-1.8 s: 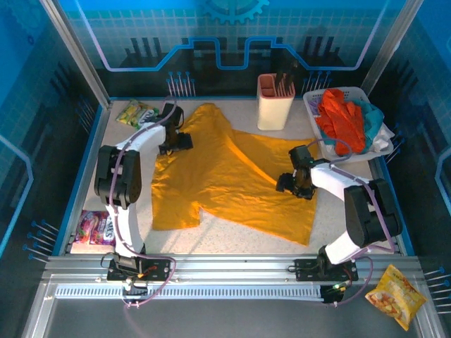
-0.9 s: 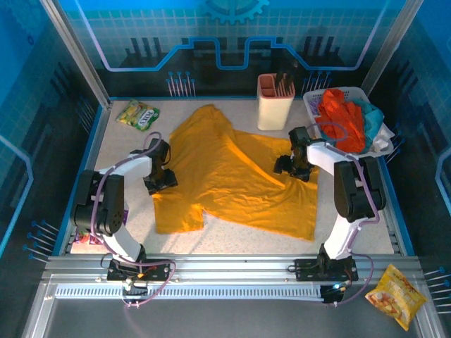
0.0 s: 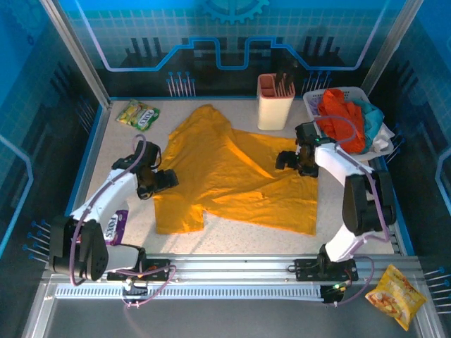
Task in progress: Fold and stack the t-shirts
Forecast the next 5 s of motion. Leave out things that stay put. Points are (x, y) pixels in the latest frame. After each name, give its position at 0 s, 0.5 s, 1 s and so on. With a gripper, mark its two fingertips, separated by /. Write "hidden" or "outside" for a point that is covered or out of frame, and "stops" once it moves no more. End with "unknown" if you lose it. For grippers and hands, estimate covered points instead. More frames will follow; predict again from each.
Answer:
orange-yellow t-shirt: (229, 174) (229, 174) (229, 174) (229, 174) (229, 174) (229, 174) (229, 173) (229, 165) (228, 136) (227, 124) (216, 138)
robot's left gripper: (152, 192)/(173, 184) (157, 213)/(177, 205) (154, 234)/(171, 223) (156, 229)/(169, 221) (161, 224)/(168, 219) (162, 224)/(170, 219) (164, 229)/(171, 224) (174, 197)/(174, 197) (161, 111)/(161, 111) (137, 88)/(137, 88) (92, 79)/(92, 79)
robot's right gripper: (281, 167)/(304, 173) (287, 183)/(310, 191) (297, 201)/(317, 210) (301, 216)/(318, 225) (296, 222)/(312, 230) (294, 223)/(304, 227) (295, 221)/(296, 221) (295, 191)/(296, 192) (301, 135)/(302, 135) (314, 104)/(314, 104) (341, 103)/(342, 103)

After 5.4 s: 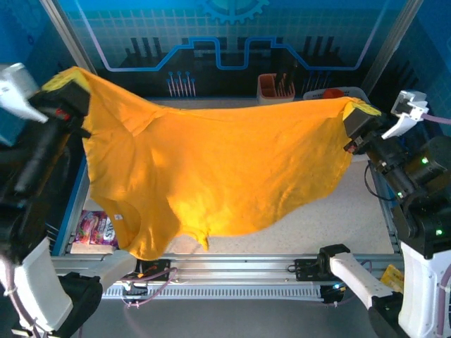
orange-yellow t-shirt: (207, 163) (226, 196) (228, 177) (228, 165) (228, 167) (228, 169) (228, 169) (228, 170) (228, 170) (228, 172) (228, 178)
robot's left gripper: (80, 70)/(81, 70) (158, 122)/(158, 121) (171, 98)/(171, 98) (178, 97)/(178, 97) (178, 114)/(178, 114) (173, 130)/(173, 130) (172, 141)/(173, 141) (166, 156)/(173, 150) (161, 150)/(170, 144) (179, 143)/(188, 138) (172, 162)/(180, 157)
robot's right gripper: (349, 103)/(350, 102) (297, 148)/(297, 148) (290, 133)/(291, 133) (296, 124)/(296, 125) (294, 132)/(295, 133) (300, 141)/(300, 142) (303, 150)/(304, 150) (295, 151)/(310, 157) (282, 158)/(299, 163) (281, 159)/(298, 163) (286, 166)/(304, 170)

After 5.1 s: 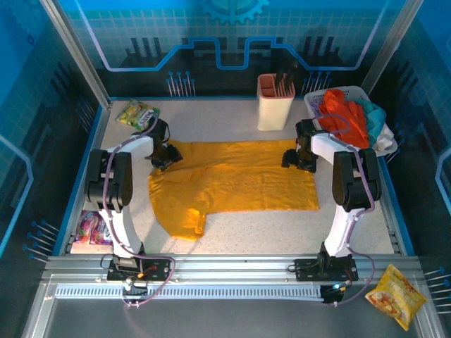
robot's left gripper: (170, 167)/(178, 162) (157, 149)/(166, 143) (161, 143)/(166, 141) (163, 142)/(167, 141) (165, 143)/(165, 143) (153, 148)/(153, 148) (143, 151)/(148, 147) (148, 143)/(154, 138) (162, 143)/(164, 141) (154, 144)/(154, 144) (141, 151)/(148, 144)
robot's right gripper: (287, 167)/(304, 171) (290, 162)/(307, 166) (286, 154)/(301, 157) (287, 156)/(300, 159) (287, 156)/(300, 159) (293, 156)/(303, 159) stops

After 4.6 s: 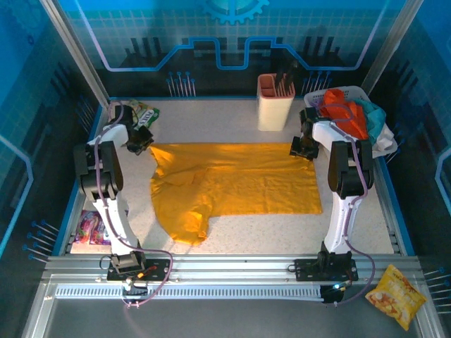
orange-yellow t-shirt: (230, 182) (232, 183) (233, 183) (233, 183) (231, 178) (228, 173) stops
robot's left gripper: (150, 144)/(150, 144) (140, 151)/(147, 143) (153, 143)/(161, 136) (172, 161)/(181, 156) (173, 156)/(182, 152) (167, 149)/(177, 144) (158, 179)/(172, 172) (164, 226)/(173, 219) (174, 231)/(181, 224) (177, 227)/(181, 223) (174, 222)/(175, 222)
robot's right gripper: (295, 157)/(304, 159) (295, 157)/(305, 159) (291, 153)/(305, 156) (287, 159)/(303, 163) (276, 159)/(291, 161) (274, 153)/(292, 156) (276, 163)/(298, 170) (284, 186)/(304, 192) (297, 190)/(313, 198) (307, 199)/(319, 208) (314, 206)/(315, 206)

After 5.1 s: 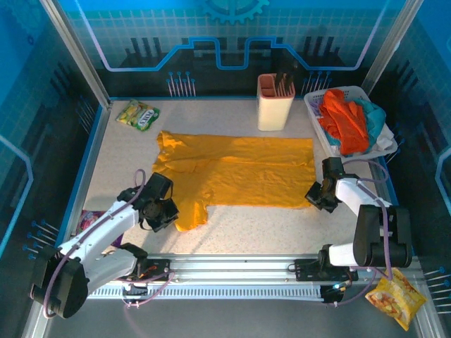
orange-yellow t-shirt: (230, 173) (231, 173) (232, 167) (233, 162) stops
robot's left gripper: (173, 220)/(174, 220) (170, 215)/(170, 215) (168, 190)/(168, 190) (167, 169)/(168, 169) (171, 152)/(171, 152) (171, 152)/(171, 152) (169, 151)/(169, 151) (167, 150)/(167, 150) (163, 155)/(172, 149) (157, 178)/(164, 173) (152, 184)/(155, 182)
robot's right gripper: (313, 203)/(313, 203) (310, 201)/(311, 201) (312, 186)/(312, 186) (315, 178)/(315, 178) (312, 176)/(313, 177) (310, 172)/(310, 173) (310, 173)/(311, 173) (310, 171)/(311, 173) (303, 165)/(313, 182) (297, 168)/(312, 183) (304, 178)/(317, 186)

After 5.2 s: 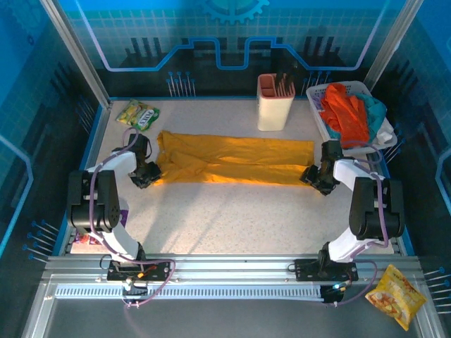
orange-yellow t-shirt: (234, 160) (234, 160) (234, 165) (233, 169) (233, 173) stops
robot's left gripper: (152, 183)/(155, 181) (154, 186)/(159, 182) (154, 184)/(154, 184) (148, 188)/(149, 188) (144, 201)/(150, 199) (150, 195)/(160, 189) (175, 188)/(182, 179) (177, 185)/(183, 178) (179, 186)/(183, 180) (182, 175)/(183, 174) (185, 158)/(185, 158)
robot's right gripper: (304, 182)/(316, 189) (305, 183)/(316, 189) (313, 185)/(313, 185) (315, 187)/(315, 187) (311, 191)/(317, 194) (306, 182)/(324, 193) (304, 180)/(322, 192) stops

